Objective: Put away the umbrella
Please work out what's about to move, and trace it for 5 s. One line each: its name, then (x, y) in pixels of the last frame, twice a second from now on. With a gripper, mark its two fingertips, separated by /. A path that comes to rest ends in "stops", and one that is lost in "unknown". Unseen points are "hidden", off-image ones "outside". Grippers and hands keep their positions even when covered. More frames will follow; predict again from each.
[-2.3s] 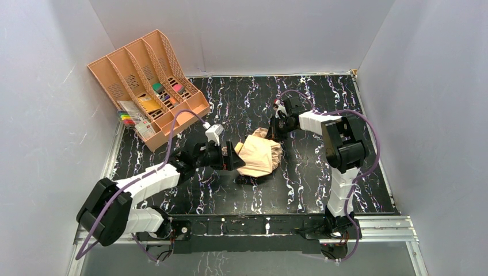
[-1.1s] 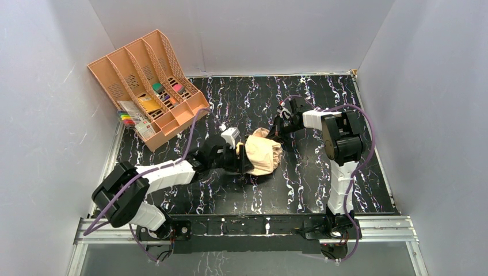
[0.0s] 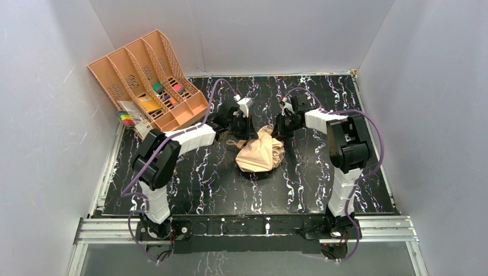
beige folding umbrella: (259, 152) (260, 149) (261, 148) (261, 148) (263, 146) (268, 142) (259, 144) (254, 145) stops
robot's left gripper: (258, 137)/(258, 137) (259, 135)/(260, 135) (259, 135)/(260, 135) (260, 134)/(260, 135) (253, 130)/(260, 130) (237, 132)/(253, 136) (233, 157)/(250, 165) (231, 138)/(247, 145) (235, 138)/(246, 143) (245, 140)/(248, 141) (246, 133)/(246, 133)
robot's right gripper: (270, 139)/(270, 139) (278, 127)/(283, 128) (268, 127)/(277, 128) (263, 135)/(268, 135) (272, 137)/(272, 137) (271, 138)/(271, 138) (254, 140)/(254, 140) stops

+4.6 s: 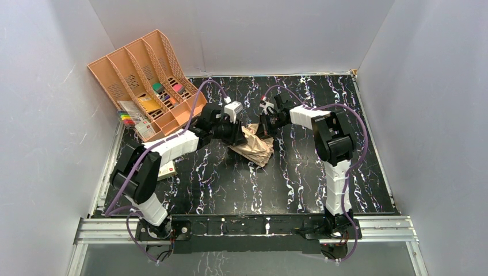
robot's left gripper: (245, 140)/(248, 141) (246, 133)/(246, 133) (244, 160)/(245, 160) (236, 160)/(243, 166) (220, 162)/(237, 175) (229, 154)/(241, 171) (234, 153)/(241, 169) (242, 156)/(246, 167) (244, 163)/(245, 164) (251, 172)/(251, 172) (250, 182)/(255, 188)

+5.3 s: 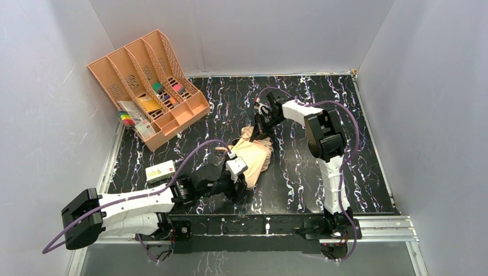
robot's left gripper: (243, 176)/(252, 190) (245, 185)/(248, 192) (256, 186)/(257, 187) (264, 194)/(265, 195) (250, 207)/(254, 212) (240, 192)/(249, 199) (228, 167)/(246, 174) (220, 139)/(236, 140) (226, 132)/(239, 133) (223, 120)/(240, 120) (223, 111)/(241, 107)
robot's right gripper: (251, 142)/(251, 142) (251, 142)/(251, 142) (251, 142)/(251, 142) (252, 142)/(252, 142) (252, 141)/(252, 141) (256, 137)/(256, 137) (262, 135)/(265, 135) (272, 150)/(274, 150) (268, 172)/(269, 172) (269, 159)/(270, 159) (265, 157)/(269, 157)

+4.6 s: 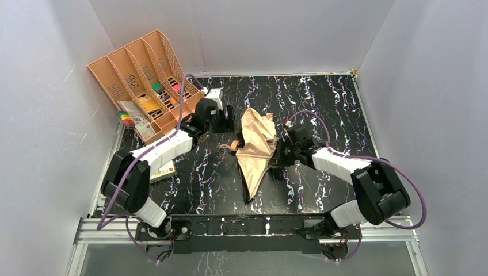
robot's left gripper: (223, 123)/(238, 123) (223, 110)/(241, 107) (235, 120)/(247, 115) (243, 115)/(248, 112) (247, 111)/(248, 111) (255, 125)/(255, 125) (257, 185)/(258, 185) (251, 193)/(259, 196) (249, 200)/(257, 203) (250, 204)/(259, 207) (246, 195)/(262, 201)
robot's right gripper: (269, 162)/(271, 162) (265, 158)/(269, 158) (266, 158)/(270, 158) (267, 160)/(270, 160) (269, 160)/(271, 160) (278, 148)/(283, 148) (279, 138)/(285, 137) (267, 146)/(272, 144) (252, 167)/(254, 166) (251, 180)/(251, 180) (254, 187)/(255, 187)

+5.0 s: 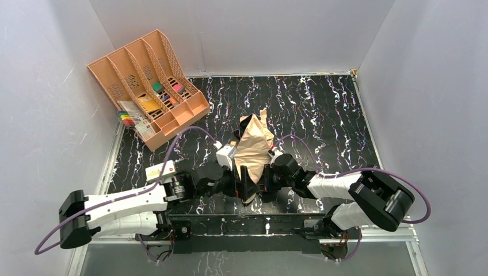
robot's left gripper: (242, 182)/(260, 187) (239, 116)/(256, 115) (247, 118)/(257, 118) (254, 116)/(255, 116) (247, 123)/(248, 123) (244, 170)/(244, 171) (242, 181)/(246, 181) (243, 193)/(243, 193) (240, 199)/(245, 199) (233, 192)/(247, 194) (217, 164)/(236, 163)
robot's right gripper: (254, 187)/(255, 187) (255, 186)/(256, 186) (255, 187)/(256, 187) (255, 186)/(255, 186) (249, 177)/(249, 177) (252, 175)/(257, 175) (267, 171)/(274, 170) (246, 166)/(247, 166) (242, 178)/(242, 178) (243, 182)/(243, 182) (256, 174)/(256, 174)

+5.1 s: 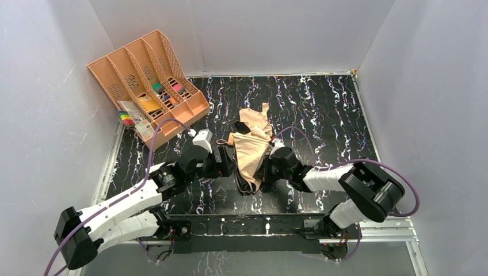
robot's left gripper: (218, 165)/(236, 165) (217, 147)/(236, 146) (240, 116)/(253, 115) (247, 128)/(259, 127) (251, 134)/(263, 134) (260, 127)/(264, 127) (264, 118)/(265, 118) (246, 117)/(258, 117) (243, 126)/(254, 126) (252, 123)/(253, 123) (260, 108)/(261, 108)

